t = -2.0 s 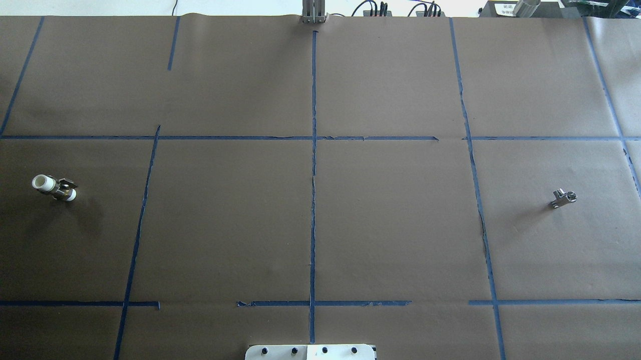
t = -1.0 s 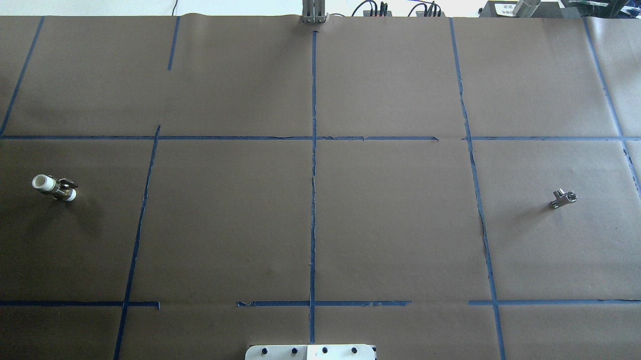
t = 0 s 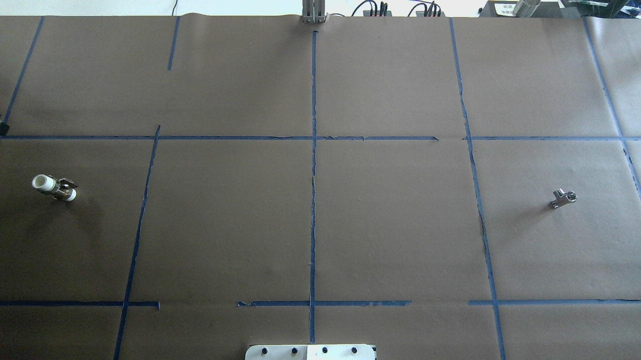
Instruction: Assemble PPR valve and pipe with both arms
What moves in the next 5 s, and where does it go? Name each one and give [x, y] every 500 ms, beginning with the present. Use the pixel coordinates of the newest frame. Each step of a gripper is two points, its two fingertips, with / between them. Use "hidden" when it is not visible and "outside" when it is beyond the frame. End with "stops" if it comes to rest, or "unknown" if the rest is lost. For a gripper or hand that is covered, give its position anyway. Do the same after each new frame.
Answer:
white PPR valve with metal body: [55, 188] [55, 188] [55, 188] [55, 188] [55, 188] [62, 178] [123, 176] [187, 175] [244, 176] [311, 176] [329, 191]
robot's left gripper: outside/[30, 145] [15, 171]/[52, 177] [23, 180]/[60, 187] [27, 180]/[60, 187] [41, 182]/[54, 185] [45, 172]/[60, 174] [89, 148]/[106, 146] [164, 158]/[181, 155] [244, 172]/[261, 167] [309, 173]/[325, 168] [321, 189]/[336, 186]

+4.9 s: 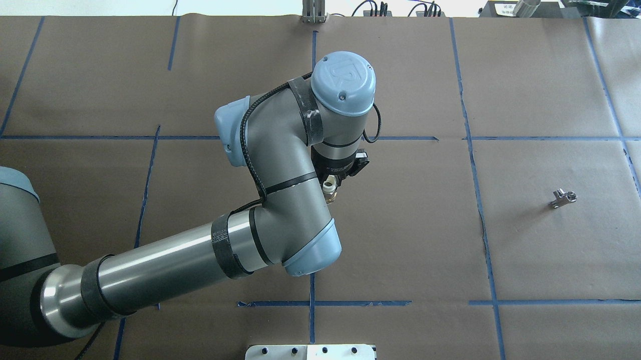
white PPR valve with metal body: [330, 189] [325, 198] [321, 191] [316, 189] [312, 186] stops
robot's left gripper: [322, 187]/[337, 183] [318, 195]/[333, 191] [314, 188]/[329, 185] [306, 183]/[321, 179] [305, 183]/[319, 180] [304, 183]/[319, 180] [302, 183]/[320, 179] [294, 182]/[326, 177] [264, 161]/[304, 158] [169, 122]/[208, 130] [34, 96]/[71, 110]

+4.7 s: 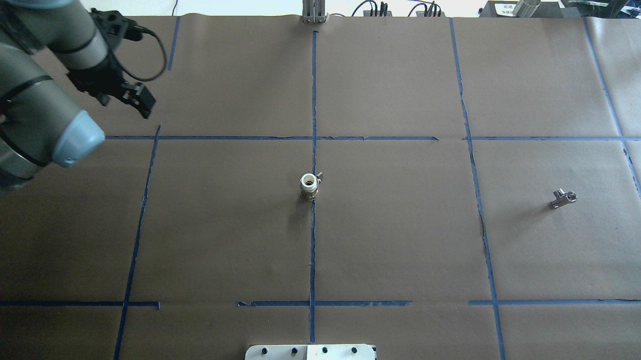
metal tee pipe fitting: [563, 198] [563, 198] [563, 198] [563, 198] [563, 198] [563, 198] [563, 198] [554, 194] [519, 177] [483, 160] [437, 149]
robot's left gripper: [111, 104]/[149, 116] outside/[5, 122] outside outside outside outside outside outside outside outside outside
robot's right gripper: outside outside [638, 141]/outside [568, 153]/[606, 150] [550, 177]/[585, 173] [548, 190]/[581, 184] [547, 199]/[580, 193] [549, 202]/[572, 198] [554, 200]/[565, 197] [512, 170]/[524, 169] [426, 149]/[439, 150]

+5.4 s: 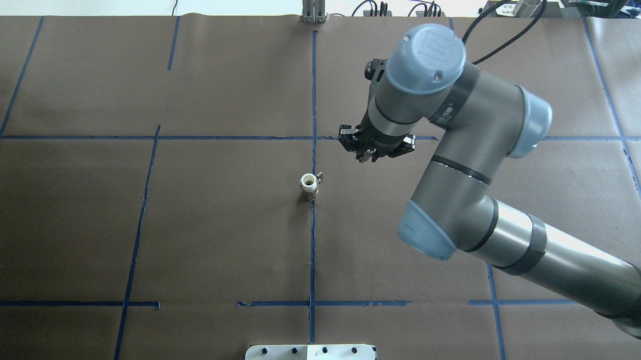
metal tee pipe fitting: [366, 155] [324, 171] [310, 171] [306, 173] [307, 175] [308, 177] [309, 178] hidden hidden hidden hidden
robot's right gripper: [360, 155]/[373, 157] [313, 173]/[326, 172] [301, 170]/[314, 167] [300, 171]/[313, 168] [302, 172]/[314, 169] [302, 174]/[315, 171] [302, 178]/[314, 175] [304, 180]/[317, 178] [303, 184]/[316, 181] [293, 189]/[320, 183] [289, 189]/[321, 181]

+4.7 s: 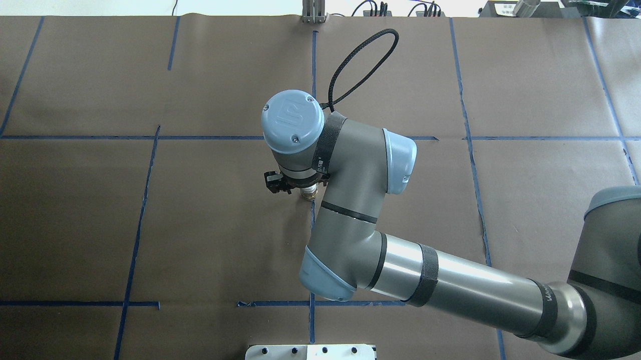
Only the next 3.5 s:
robot's right gripper: [290, 189]/[322, 182] [288, 183]/[321, 176] [317, 137]/[357, 129] [427, 85]/[464, 75] [561, 65]/[593, 52] outside outside outside

